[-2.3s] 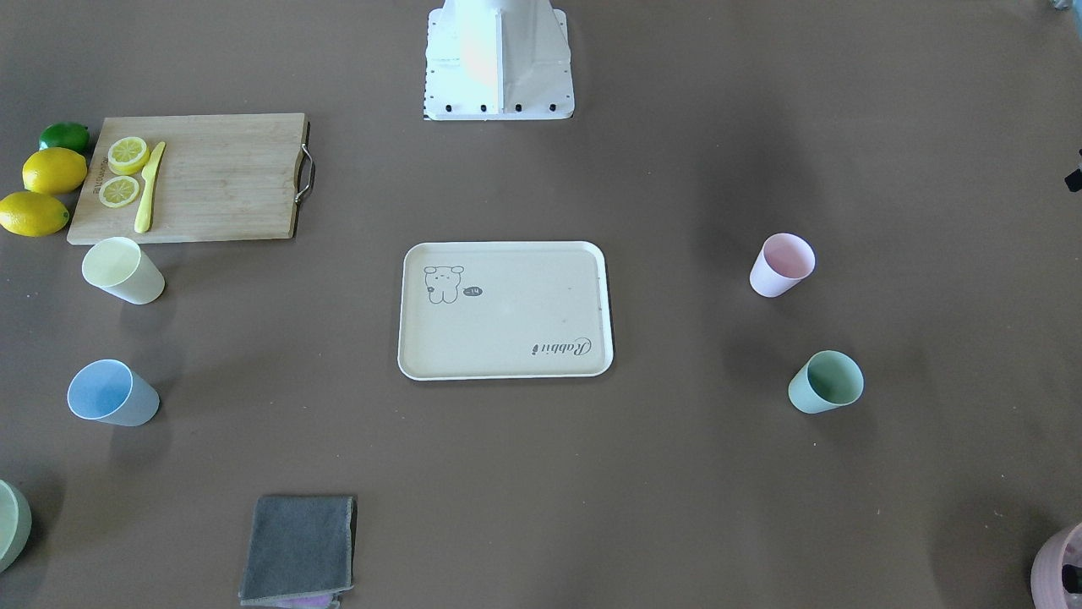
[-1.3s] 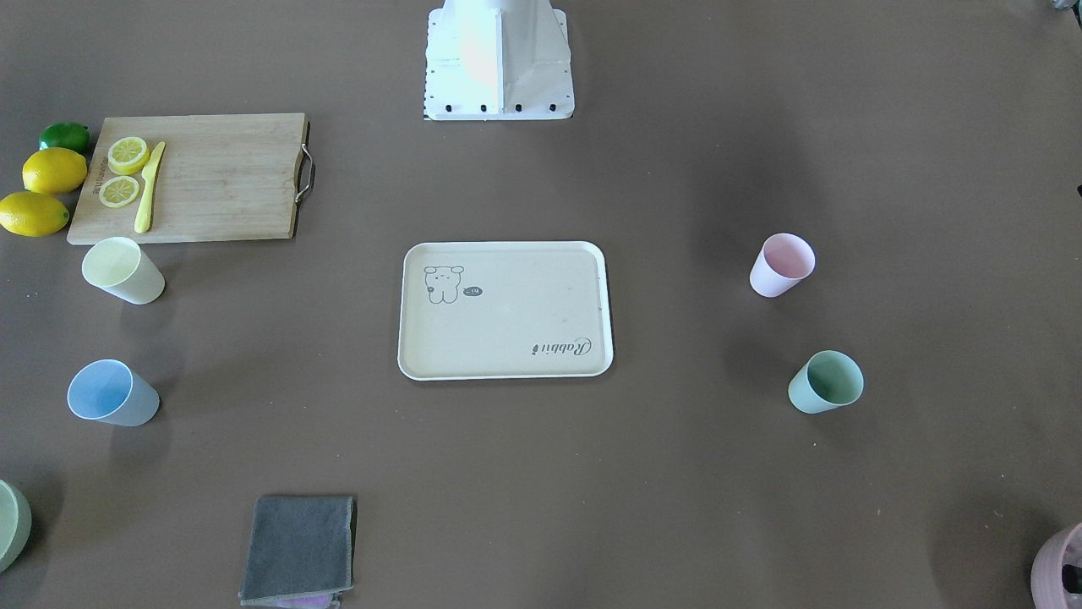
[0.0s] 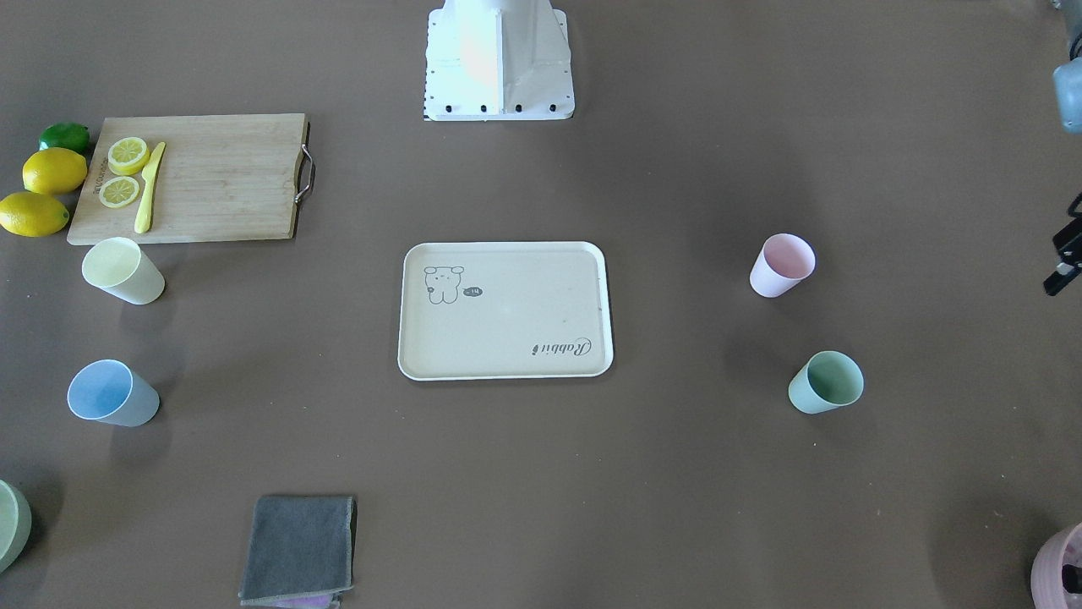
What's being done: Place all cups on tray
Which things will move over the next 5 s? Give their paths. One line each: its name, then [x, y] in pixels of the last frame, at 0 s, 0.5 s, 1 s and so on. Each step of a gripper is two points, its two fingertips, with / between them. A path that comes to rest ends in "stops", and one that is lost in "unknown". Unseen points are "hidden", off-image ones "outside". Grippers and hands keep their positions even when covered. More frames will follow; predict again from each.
green cup: [825, 382] [825, 382] [825, 382] [795, 375] [755, 365] [714, 355] [672, 347] [629, 340] [586, 333] [576, 332] [576, 332]
robot's left gripper: outside/[1053, 291] [981, 365]/[909, 341] [901, 387]/[838, 367] [879, 393]/[828, 377] [843, 389]/[840, 388] [755, 368]/[753, 368] [627, 338]/[625, 338] [597, 334]/[595, 334] [620, 341]/[580, 332] [684, 353]/[620, 335] [695, 357]/[630, 339]
robot's right gripper: outside outside outside outside outside outside outside outside outside [60, 288]/outside [89, 264]/[33, 262]

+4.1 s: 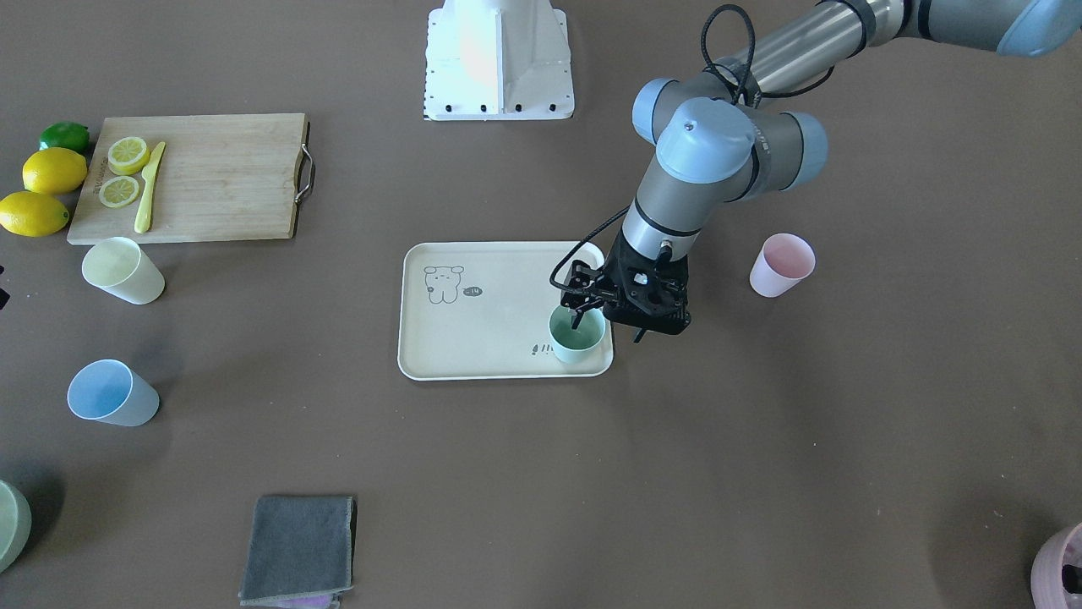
cream cup: [122, 271] [122, 271] [122, 271] [122, 271] [165, 280] [269, 287] [367, 271] [433, 245] stops
robot's left gripper: [631, 341]/[581, 329] [690, 355]/[626, 337] [696, 358]/[631, 339] [698, 358]/[633, 340] [698, 358]/[634, 340] [701, 359]/[636, 341] [786, 373]/[719, 352] [837, 377]/[769, 355] [857, 351]/[790, 330] [874, 294]/[812, 276] [835, 273]/[780, 258]
robot's right gripper: [2, 303]/outside [69, 278]/[7, 276] [97, 265]/[44, 263] [116, 270]/[80, 267] [133, 275]/[131, 275] [250, 295]/[248, 295] [362, 267]/[360, 267] [418, 238]/[415, 237] [425, 256]/[389, 247] [315, 307]/[249, 292] [144, 343]/[67, 333]

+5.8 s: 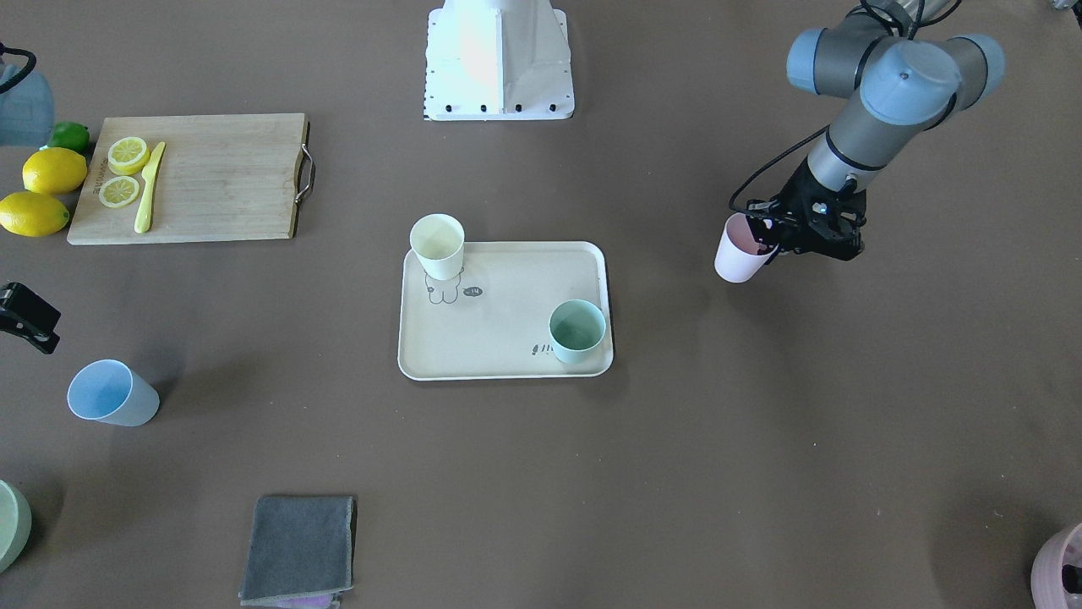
pink cup: [746, 247] [670, 245] [595, 243] [574, 249] stops
blue cup: [112, 392] [112, 392] [112, 392] [112, 392] [112, 392] [149, 392] [186, 391] [223, 391] [349, 355] [458, 323] [456, 323]
robot's left gripper: [762, 261]/[760, 260] [639, 237]/[637, 236] [596, 247]/[594, 246] [592, 261]/[589, 260] [638, 277]/[584, 265] [730, 307]/[666, 288] [741, 310]/[677, 290] [744, 311]/[680, 291] [818, 325]/[751, 304] [878, 326]/[810, 305] [883, 324]/[815, 303]
robot's right gripper: [51, 347]/outside [34, 378]/outside [36, 385]/outside [42, 387]/outside [63, 392]/outside [96, 384]/[28, 388] [98, 389]/[93, 389] [192, 392]/[189, 392] [382, 346]/[379, 345] [440, 315]/[436, 314] [442, 335]/[390, 319]

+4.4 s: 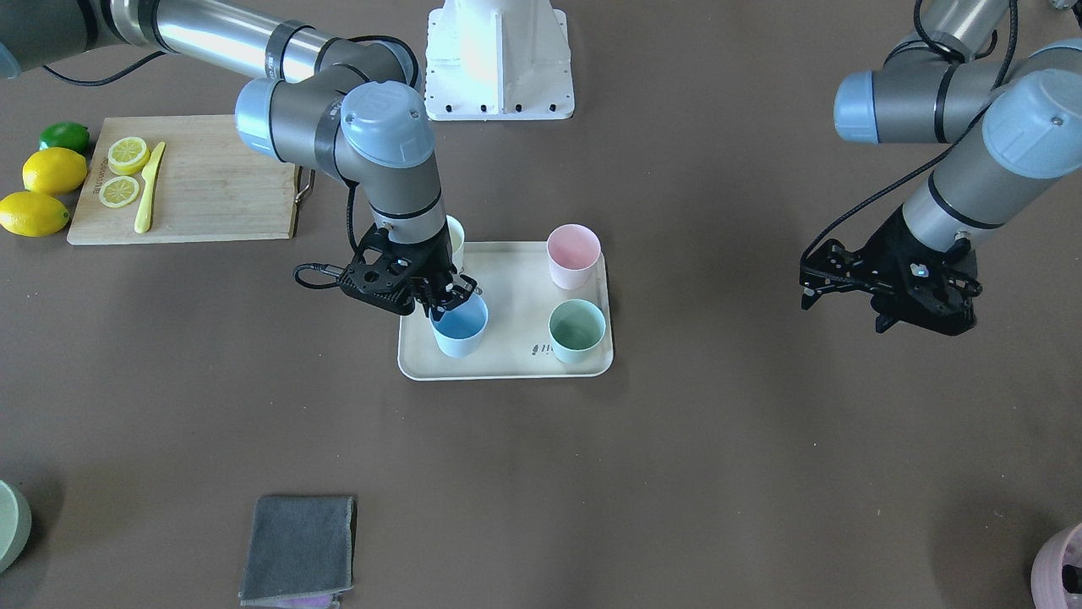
robot's left gripper: [875, 327]/[806, 305] [882, 324]/[814, 304] [925, 316]/[855, 298] outside/[1032, 265] outside outside outside outside outside outside outside
robot's right gripper: [438, 317]/[434, 315] [445, 332]/[401, 318] [369, 336]/[305, 324] [150, 329]/[72, 334] outside outside outside outside outside outside outside

